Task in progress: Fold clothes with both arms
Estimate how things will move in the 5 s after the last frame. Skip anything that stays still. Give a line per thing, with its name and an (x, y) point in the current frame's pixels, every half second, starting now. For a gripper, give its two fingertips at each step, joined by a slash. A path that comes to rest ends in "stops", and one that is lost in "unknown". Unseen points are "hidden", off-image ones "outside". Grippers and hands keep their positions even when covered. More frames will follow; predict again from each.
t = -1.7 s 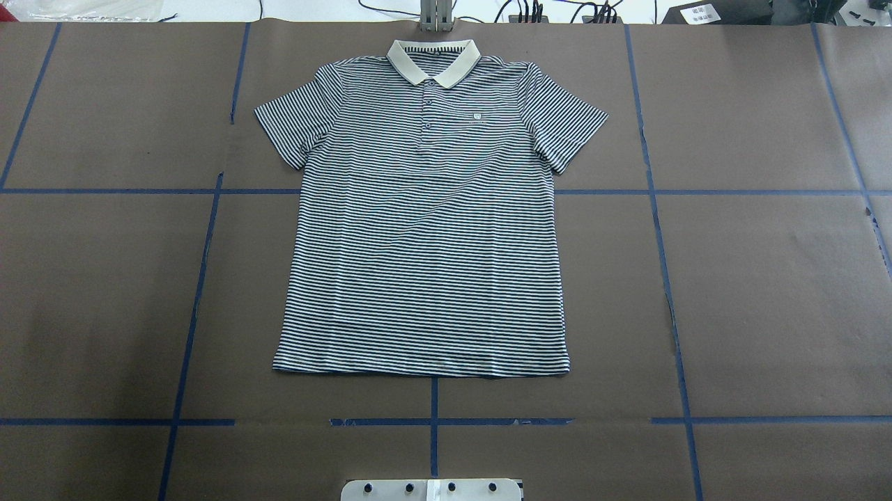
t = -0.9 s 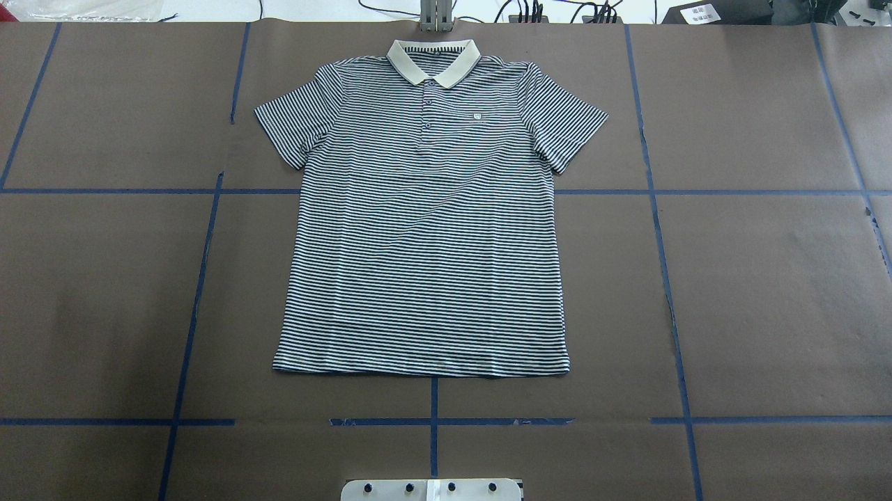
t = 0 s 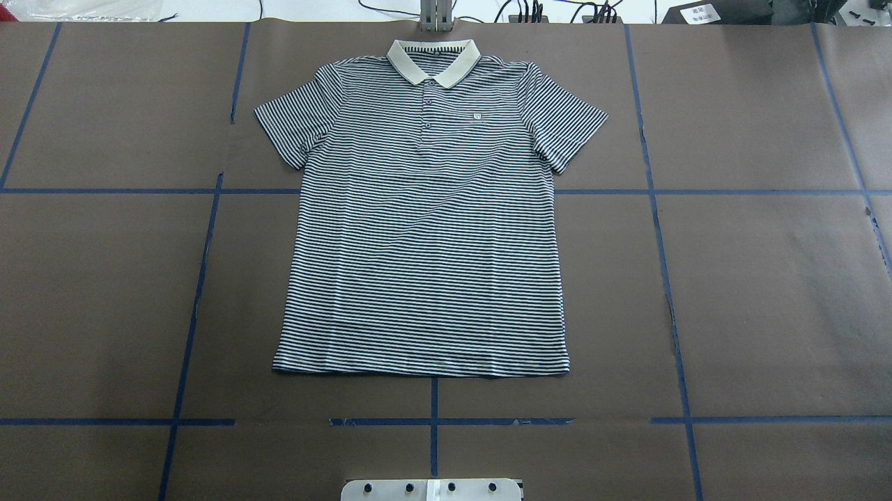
robot's right gripper: outside (810, 49)/(861, 42) (659, 28)/(710, 31) (588, 59)/(631, 63) (586, 95)/(625, 94) (586, 107)/(621, 106) (584, 114)/(617, 113) (585, 117)/(617, 116) (586, 119)/(617, 118) (595, 117)/(602, 117) (585, 107)/(585, 107)

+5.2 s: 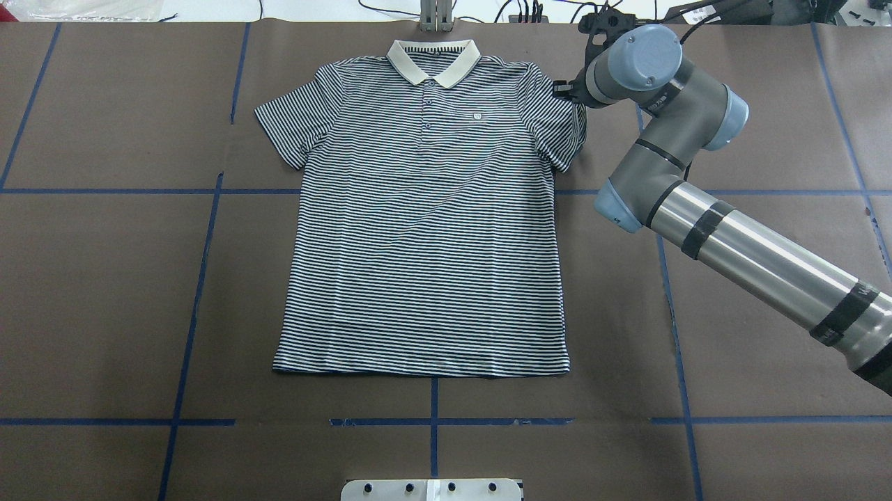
robot's left gripper: outside outside outside outside (18, 27)/(61, 56) (148, 60)/(192, 67) (210, 76)/(244, 71) (238, 94)/(268, 89) (254, 95)/(282, 94) (252, 95)/(279, 95) (250, 98)/(276, 98)
robot's right gripper: (573, 98)/(573, 98) (521, 82)/(521, 82) (494, 89)/(495, 89) (472, 80)/(501, 84) (511, 28)/(563, 28) (632, 23)/(685, 16) (663, 33)/(714, 24) (667, 38)/(718, 30) stops

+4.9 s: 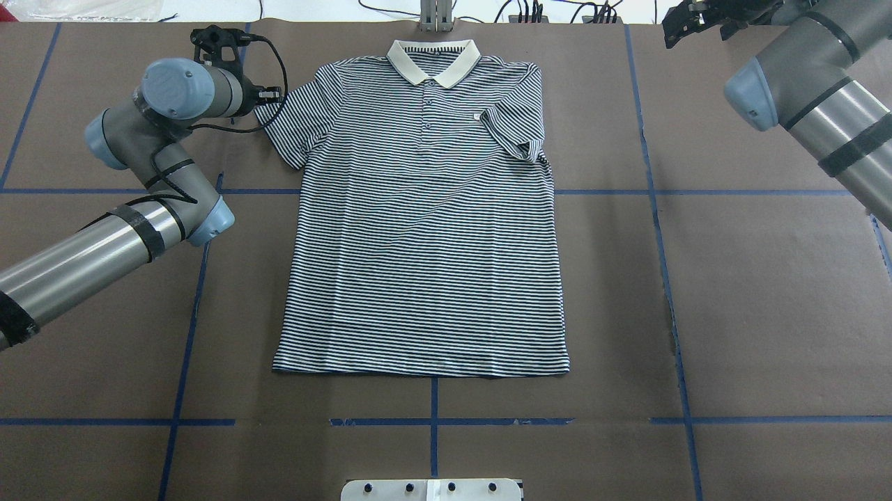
robot's left gripper: (250, 98)/(276, 98) (251, 100)/(276, 100) (253, 102)/(277, 102) (266, 103)/(269, 103) (273, 99)/(273, 99) (309, 76)/(310, 76) (360, 88)/(361, 88) (369, 95)/(371, 95) (360, 85)/(396, 86) (315, 108)/(365, 114) (261, 181)/(311, 189)
robot's right gripper: (668, 43)/(719, 35) (668, 45)/(719, 36) (669, 46)/(721, 38) (669, 46)/(721, 38) (669, 46)/(721, 38) (669, 45)/(720, 37) (668, 46)/(719, 38) (662, 49)/(713, 41) (643, 54)/(694, 49) (576, 118)/(628, 123) (564, 263)/(618, 275)

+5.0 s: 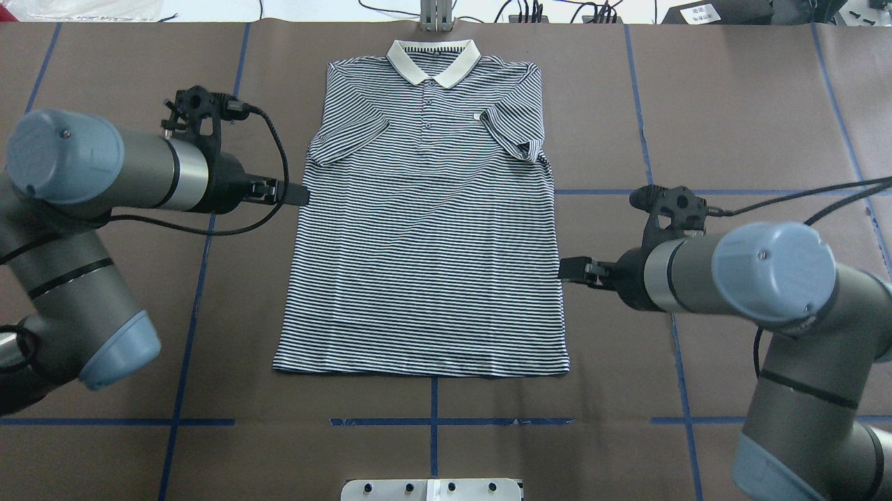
robot's left gripper: (258, 190)/(307, 197) (256, 312)/(299, 312) (267, 346)/(299, 345) (267, 351)/(298, 350) (270, 354)/(297, 354) (271, 358)/(297, 358) (274, 360)/(297, 360) (285, 360)/(288, 360) (289, 359)/(290, 359) (300, 357)/(301, 357) (304, 357)/(306, 357)
robot's right gripper: (564, 272)/(618, 284) (558, 331)/(612, 344) (558, 331)/(612, 344) (558, 330)/(612, 343) (558, 330)/(612, 343) (558, 330)/(612, 343) (558, 330)/(612, 343) (558, 330)/(612, 343) (558, 329)/(606, 345) (557, 340)/(594, 353) (541, 353)/(574, 364)

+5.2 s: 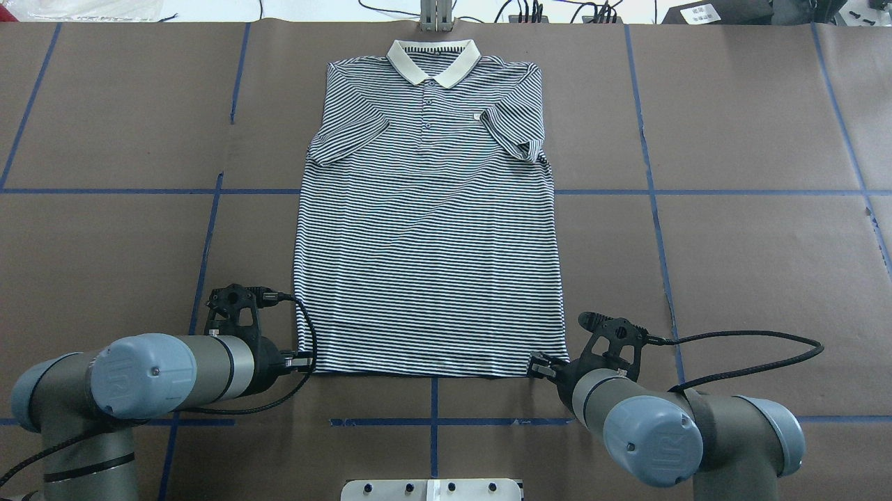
striped polo shirt: (428, 220) (428, 220) (428, 220) (428, 220) (428, 220) (428, 220) (428, 220) (429, 220) (435, 226) (443, 286) (438, 277)
robot's left gripper: (304, 357)/(306, 357) (305, 357)/(306, 357) (305, 357)/(306, 357) (305, 358)/(306, 358) (305, 358)/(306, 358) (305, 358)/(306, 358) (305, 358)/(306, 358) (306, 357)/(307, 357) (308, 371)/(310, 371) (272, 390)/(274, 390) (263, 302)/(264, 302)
robot's right gripper: (539, 357)/(571, 366) (543, 359)/(572, 368) (546, 357)/(573, 365) (547, 357)/(574, 365) (549, 357)/(572, 363) (551, 357)/(570, 362) (553, 357)/(568, 362) (556, 354)/(557, 355) (566, 342)/(566, 342) (640, 354)/(641, 355) (620, 286)/(621, 287)

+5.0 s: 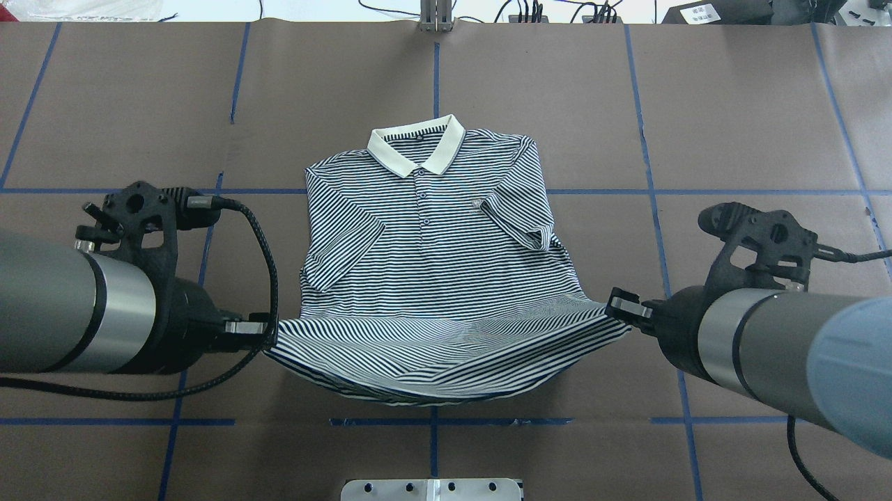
striped polo shirt: (438, 276) (439, 221) (427, 213) stops
robot's left gripper: (262, 293)/(264, 293) (275, 188)/(277, 187) (272, 140)/(274, 140) (288, 129)/(289, 129) (296, 139)/(297, 139) (269, 153)/(310, 155) (267, 237)/(313, 236) (284, 282)/(315, 277) (292, 288)/(320, 283) (300, 291)/(320, 288) (316, 292)/(317, 292)
robot's right gripper: (618, 278)/(619, 278) (606, 162)/(607, 162) (563, 118)/(564, 118) (549, 123)/(549, 124) (545, 138)/(546, 138) (528, 128)/(559, 137) (535, 120)/(587, 129) (539, 121)/(591, 130) stops

